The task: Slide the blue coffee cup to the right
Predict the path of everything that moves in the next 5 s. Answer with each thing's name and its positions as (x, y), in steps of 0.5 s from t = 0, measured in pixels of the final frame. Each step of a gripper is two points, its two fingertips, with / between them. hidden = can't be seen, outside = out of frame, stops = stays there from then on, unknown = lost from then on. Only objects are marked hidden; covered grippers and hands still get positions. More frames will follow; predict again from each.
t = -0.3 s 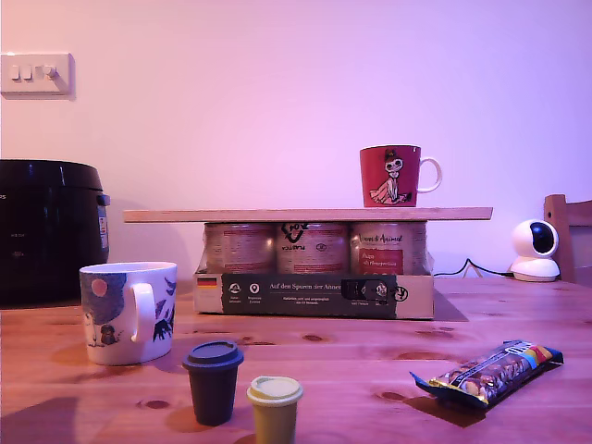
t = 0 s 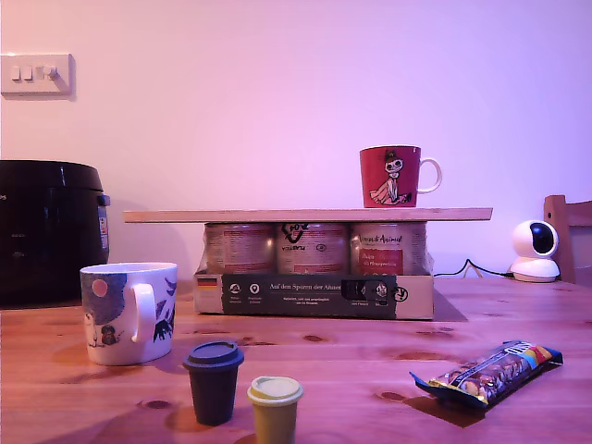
white and blue illustrated mug: (129, 312) (129, 312) (129, 312) (129, 312) (129, 312) (129, 312) (129, 312) (153, 311) (194, 311) (213, 310) (218, 309)
black robot gripper: outside outside outside (26, 229)/(29, 225) (44, 262)/(47, 258) (66, 290)/(70, 285) (82, 301)/(85, 296) (107, 299)/(111, 294) (147, 294)/(151, 289) (176, 276)/(180, 272) (195, 251)/(200, 247)

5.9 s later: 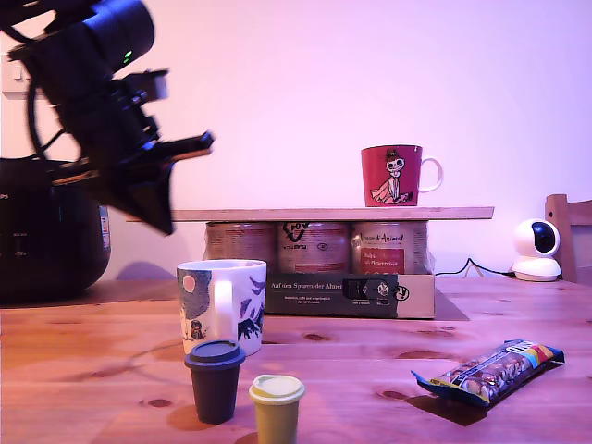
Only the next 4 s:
white and blue illustrated mug: (221, 308) (222, 308) (225, 309) (276, 311) (330, 314) (346, 315) stops
black robot gripper: (168, 235)/(173, 231) (169, 258)/(174, 254) (183, 290)/(188, 286) (229, 286)/(234, 281) (279, 282)/(284, 278) (266, 239)/(271, 234) (215, 174)/(220, 169) (138, 141)/(143, 136) (60, 128)/(65, 122)

